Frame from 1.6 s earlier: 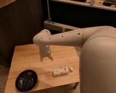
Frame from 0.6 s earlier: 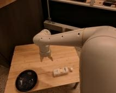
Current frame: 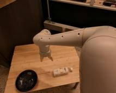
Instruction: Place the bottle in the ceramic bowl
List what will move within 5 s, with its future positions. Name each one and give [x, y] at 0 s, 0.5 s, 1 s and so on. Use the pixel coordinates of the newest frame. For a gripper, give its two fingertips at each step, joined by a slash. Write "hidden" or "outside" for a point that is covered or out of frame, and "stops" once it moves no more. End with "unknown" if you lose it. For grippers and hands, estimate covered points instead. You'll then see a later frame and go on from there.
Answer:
robot's right gripper: [40, 61]/[52, 60] [40, 61]/[52, 60] [41, 61]/[52, 59] [49, 58]/[59, 54] [53, 57]/[62, 51] [54, 56]/[60, 48] [58, 52]/[61, 43] [57, 52]/[59, 42] [60, 54]/[58, 43] [62, 59]/[60, 49] [62, 67]/[60, 57]

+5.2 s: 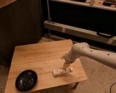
small bottle with white label and cap: [62, 72] [62, 72] [62, 72] [62, 72] [62, 72] [62, 72] [59, 71] [56, 70] [43, 65] [35, 66] [32, 70]
robot's right gripper: [62, 68]/[60, 58] [62, 68]/[60, 58] [61, 69]/[58, 59] [61, 71]/[56, 62] [62, 76]/[58, 66] [62, 77]/[58, 67] [60, 75]/[58, 69] [53, 70]/[53, 69] [40, 65]/[39, 64] [31, 66]/[30, 66] [26, 75]/[26, 75]

